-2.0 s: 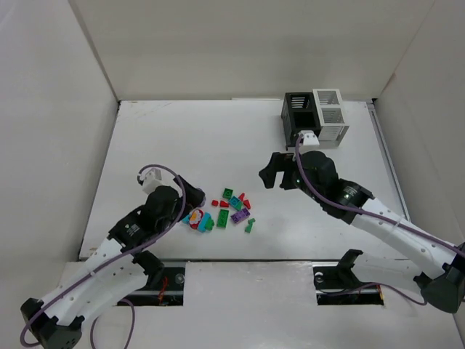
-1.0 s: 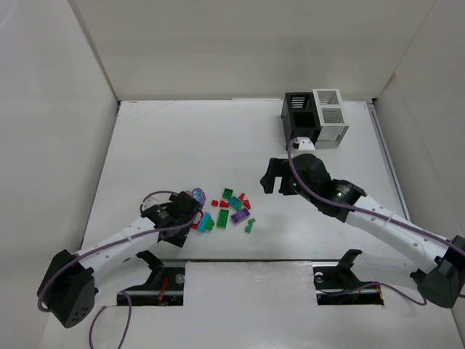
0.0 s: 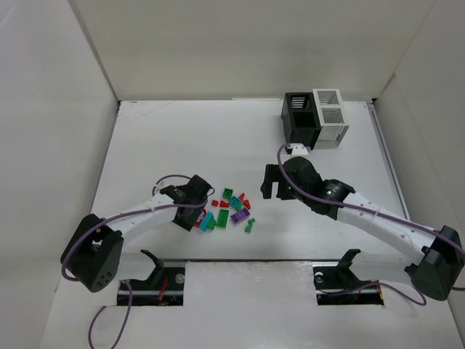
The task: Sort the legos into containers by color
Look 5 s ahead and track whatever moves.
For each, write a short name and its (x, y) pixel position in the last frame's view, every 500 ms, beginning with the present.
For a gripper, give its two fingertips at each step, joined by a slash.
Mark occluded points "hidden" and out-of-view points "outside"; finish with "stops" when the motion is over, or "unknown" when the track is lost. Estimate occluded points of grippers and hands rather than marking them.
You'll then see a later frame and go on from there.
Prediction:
red flower-shaped lego: (198, 217) (212, 194) (224, 167) (228, 159) (229, 154) (229, 153) (230, 154) (229, 154) (224, 152) (255, 129) (297, 115)
long teal lego brick: (206, 221) (219, 199) (230, 173) (235, 165) (235, 161) (236, 161) (236, 162) (238, 164) (246, 166) (305, 141) (336, 138)
green lego brick: (212, 224) (225, 201) (235, 177) (240, 169) (242, 166) (242, 165) (240, 167) (242, 169) (251, 171) (306, 146) (335, 142)
robot's left gripper: (192, 221)/(201, 208) (204, 196)/(214, 183) (215, 167)/(224, 155) (220, 159)/(228, 148) (220, 155)/(229, 144) (221, 154)/(229, 142) (220, 154)/(228, 143) (218, 154)/(225, 143) (211, 153)/(219, 141) (250, 118)/(264, 111) (297, 100)/(309, 99)
robot's right gripper: (262, 188)/(285, 187) (258, 191)/(279, 184) (247, 196)/(259, 180) (236, 184)/(247, 169) (232, 179)/(241, 168) (233, 178)/(241, 166) (235, 175)/(240, 168) (240, 177)/(244, 171) (246, 179)/(250, 174) (308, 148)/(316, 149) (336, 144)/(343, 148)

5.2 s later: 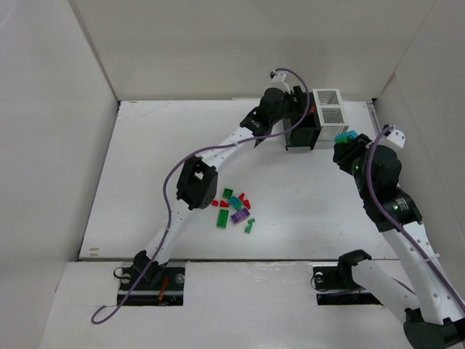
red flower-shaped lego: (310, 111) (306, 117) (302, 132) (302, 134) (302, 134) hidden hidden hidden hidden hidden (302, 134)
long teal lego brick: (346, 137) (344, 137) (332, 137) (309, 142) (273, 172) (259, 176) (256, 173) (258, 173) (253, 168) (237, 153) (230, 150)
green lego brick: (344, 140) (342, 140) (331, 142) (311, 148) (279, 176) (265, 180) (263, 177) (265, 175) (270, 165) (277, 139) hidden
robot's left gripper: (298, 103)/(310, 102) (296, 99)/(310, 98) (293, 103)/(312, 103) (240, 105)/(254, 111) (245, 153)/(253, 170) (256, 164)/(261, 181) (259, 170)/(260, 176) (261, 168)/(262, 174) (258, 165)/(260, 171) (235, 147)/(239, 150) (225, 148)/(231, 149)
robot's right gripper: (337, 144)/(344, 148) (335, 144)/(342, 148) (333, 145)/(340, 149) (301, 152)/(307, 151) (278, 184)/(278, 178) (265, 188)/(264, 182) (262, 185)/(261, 179) (261, 184)/(261, 174) (262, 182)/(262, 175) (271, 159)/(275, 154) (284, 99)/(293, 100)

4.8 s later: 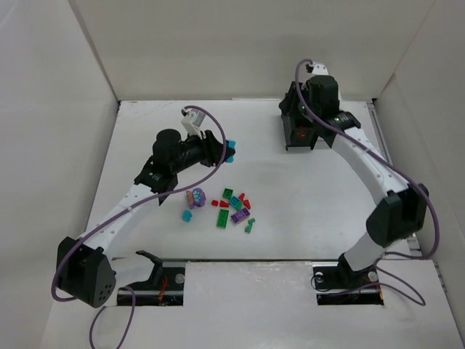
long teal lego brick: (230, 151) (228, 149) (231, 149) (238, 152) (239, 160) (238, 164) (240, 165) (243, 161) (266, 140) (322, 104) (334, 112)
robot's left gripper: (227, 147)/(233, 149) (225, 145)/(232, 147) (228, 145)/(234, 146) (236, 148)/(242, 151) (237, 153)/(241, 160) (237, 162)/(242, 168) (238, 159)/(244, 166) (238, 156)/(244, 163) (226, 146)/(247, 165) (188, 162)/(211, 158) (183, 171)/(204, 162)
robot's right gripper: (281, 105)/(289, 105) (293, 90)/(301, 92) (298, 96)/(309, 100) (286, 108)/(301, 110) (254, 154)/(263, 149) (243, 157)/(252, 156) (235, 158)/(243, 158) (237, 157)/(242, 156) (268, 133)/(273, 134) (329, 95)/(334, 98) (337, 103)/(342, 106)

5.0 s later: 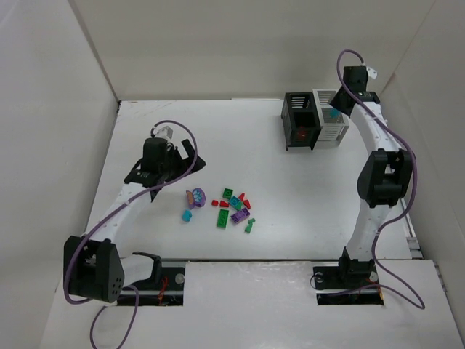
rounded purple lego with blue flower print: (199, 197) (199, 197) (199, 197) (199, 197) (199, 197) (199, 198) (201, 198) (207, 194) (212, 173) (216, 153) (223, 156)
purple lego with orange print: (190, 199) (190, 199) (190, 199) (190, 199) (190, 199) (191, 200) (193, 201) (199, 197) (203, 175) (206, 154) (213, 156)
robot's left gripper: (183, 171)/(204, 162) (182, 181)/(202, 169) (179, 187)/(199, 175) (176, 199)/(191, 184) (176, 195)/(186, 183) (185, 192)/(192, 183) (187, 197)/(192, 192) (193, 196)/(195, 193) (198, 159)/(201, 157) (206, 140)/(210, 139) (215, 143)/(218, 142)
robot's right gripper: (337, 104)/(342, 107) (336, 109)/(344, 113) (335, 104)/(350, 113) (319, 116)/(336, 123) (317, 118)/(334, 124) (319, 120)/(336, 127) (319, 122)/(336, 128) (319, 122)/(336, 129) (291, 133)/(308, 132) (234, 171)/(241, 151) (217, 159)/(227, 143)

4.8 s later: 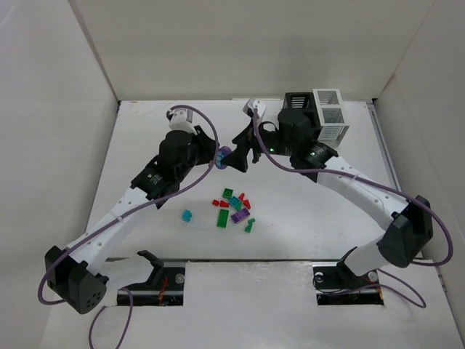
rounded purple lego with blue flower print: (223, 157) (225, 154) (234, 149) (253, 135) (305, 96) (321, 92) (328, 96) hidden hidden hidden hidden
purple lego with orange print: (213, 157) (212, 155) (206, 154) (201, 154) (202, 155) (205, 153) (209, 152) (216, 146) (234, 139) (244, 136) (250, 129)
robot's left gripper: (213, 143)/(217, 143) (213, 141)/(217, 140) (211, 141)/(214, 141) (196, 139)/(200, 137) (197, 142)/(201, 141) (201, 140)/(204, 139) (205, 141)/(209, 140) (212, 136)/(215, 135) (230, 128)/(232, 127) (237, 127)/(240, 125) (237, 125)/(239, 123)
robot's right gripper: (221, 161)/(230, 143) (217, 157)/(226, 144) (217, 156)/(222, 149) (244, 138)/(248, 132) (308, 83)/(316, 84) (322, 85)/(329, 87) (326, 83)/(339, 87) (308, 100)/(323, 99) (245, 150)/(253, 135) (235, 147)/(244, 134) (236, 142)/(240, 136)

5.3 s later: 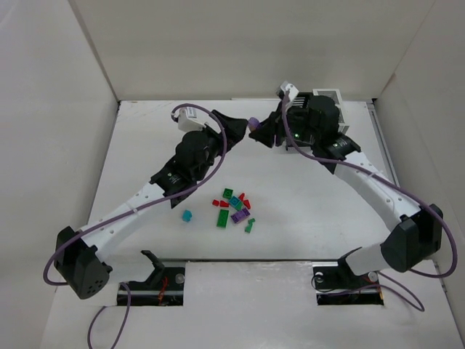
purple lego with orange print: (254, 125) (309, 77) hidden hidden (325, 101) hidden hidden hidden hidden hidden (325, 101)
small teal lego: (187, 216) (187, 216) (187, 216) (187, 216) (187, 216) (187, 216) (187, 216) (189, 216) (198, 204) (221, 173) (243, 143)
robot's left gripper: (226, 133)/(245, 119) (188, 141)/(208, 124) (191, 155)/(212, 141) (195, 160)/(217, 146) (197, 179)/(220, 168) (178, 222)/(198, 205) (179, 221)/(191, 207) (184, 218)/(191, 211) (191, 202)/(197, 196) (221, 137)/(227, 134) (239, 139)/(244, 137)
robot's right gripper: (249, 133)/(254, 128) (303, 84)/(311, 84) (321, 85)/(328, 87) (322, 86)/(337, 89) (320, 90)/(338, 93) (281, 120)/(299, 120) (283, 127)/(301, 127) (286, 129)/(304, 130) (279, 140)/(296, 138) (246, 162)/(253, 146) (237, 159)/(243, 141)

